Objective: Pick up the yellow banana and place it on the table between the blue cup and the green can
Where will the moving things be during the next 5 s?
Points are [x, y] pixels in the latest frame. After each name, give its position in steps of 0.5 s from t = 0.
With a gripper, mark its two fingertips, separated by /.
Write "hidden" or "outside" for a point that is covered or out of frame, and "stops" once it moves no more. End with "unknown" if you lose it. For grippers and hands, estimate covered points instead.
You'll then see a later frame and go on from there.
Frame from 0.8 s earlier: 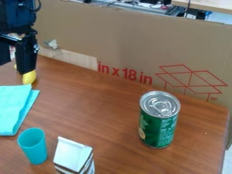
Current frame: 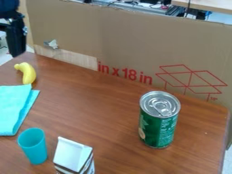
yellow banana: [28, 73] [28, 73] [28, 73] [27, 73] [27, 72] [26, 72] [39, 67] [57, 67] [76, 91] [80, 103] [84, 115]
black robot gripper: [0, 52]/[18, 56] [0, 57]/[16, 58] [0, 62]/[21, 62] [8, 70]/[30, 69] [14, 76]/[33, 74] [20, 81]/[36, 79] [32, 76]/[49, 76] [49, 77]/[67, 79] [65, 101]/[84, 104] [67, 114]/[87, 117] [68, 127]/[91, 131]

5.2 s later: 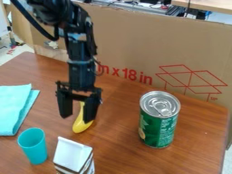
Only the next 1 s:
black robot gripper: [66, 117]/[89, 122] [35, 87]/[58, 98] [0, 96]/[11, 109]

